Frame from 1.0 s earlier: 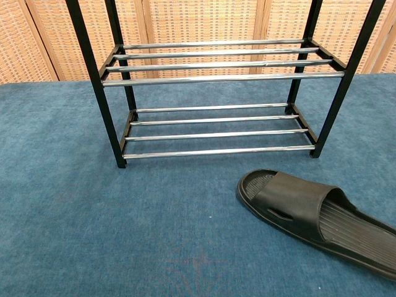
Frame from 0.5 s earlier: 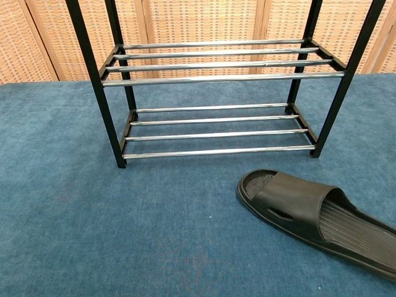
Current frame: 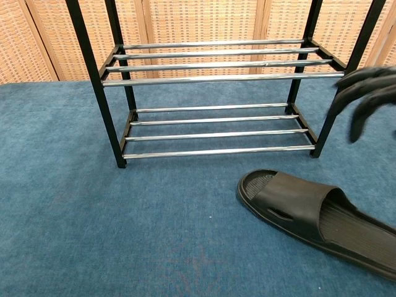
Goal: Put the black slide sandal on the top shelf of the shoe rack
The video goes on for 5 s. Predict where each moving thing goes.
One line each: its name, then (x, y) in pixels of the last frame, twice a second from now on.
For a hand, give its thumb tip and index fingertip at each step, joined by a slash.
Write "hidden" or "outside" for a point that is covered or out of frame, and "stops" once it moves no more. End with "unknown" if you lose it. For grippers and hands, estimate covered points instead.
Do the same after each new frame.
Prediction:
black slide sandal: (327, 221) (327, 221) (327, 221) (339, 223) (384, 230) (392, 229) (392, 229) (392, 229) (392, 229) (392, 229) (387, 232)
five-fingered robot hand: (395, 136)/(353, 141) (313, 201)/(268, 197) (275, 225)/(236, 219) (297, 213)/(266, 207) (369, 192)/(342, 186) (395, 183)/(395, 170) (395, 139)/(332, 125) (395, 217)/(365, 207) (395, 232)/(342, 218) (395, 244)/(324, 231) (394, 253)/(326, 248)

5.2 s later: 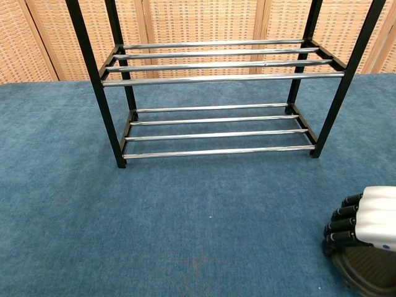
black slide sandal: (385, 233) (390, 230) (395, 178) (389, 153) (348, 125) (297, 91) (275, 56) (265, 26) (245, 31) (234, 39) (234, 41)
five-fingered robot hand: (393, 257)/(327, 254) (395, 263)/(332, 257) (395, 245)/(354, 238) (395, 243)/(345, 235) (371, 217)/(307, 214) (337, 159)/(270, 165) (316, 96)/(260, 103) (299, 52)/(250, 56) (299, 46)/(217, 57) (326, 56)/(222, 56) outside

